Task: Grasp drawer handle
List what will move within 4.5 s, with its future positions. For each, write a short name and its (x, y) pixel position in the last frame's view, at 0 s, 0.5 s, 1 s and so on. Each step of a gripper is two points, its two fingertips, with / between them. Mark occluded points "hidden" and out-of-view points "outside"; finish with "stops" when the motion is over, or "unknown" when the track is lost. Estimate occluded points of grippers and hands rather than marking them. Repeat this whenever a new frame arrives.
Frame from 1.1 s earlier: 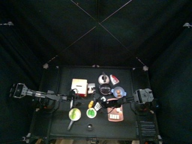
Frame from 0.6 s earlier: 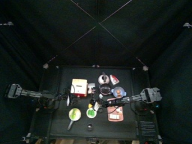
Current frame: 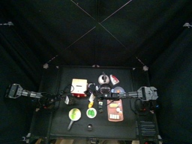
robot's left gripper: (76, 98)/(78, 101) (77, 98)/(79, 101) (76, 97)/(79, 99) (76, 97)/(79, 99) (76, 97)/(79, 99) (76, 97)/(79, 99) (77, 97)/(80, 99) (78, 97)/(81, 98) (78, 96)/(81, 97) (77, 96)/(81, 96)
robot's right gripper: (85, 93)/(85, 92) (82, 90)/(83, 89) (80, 85)/(81, 84) (83, 81)/(84, 80) (84, 80)/(85, 80) (81, 84)/(82, 83) (81, 85)/(82, 84) stops

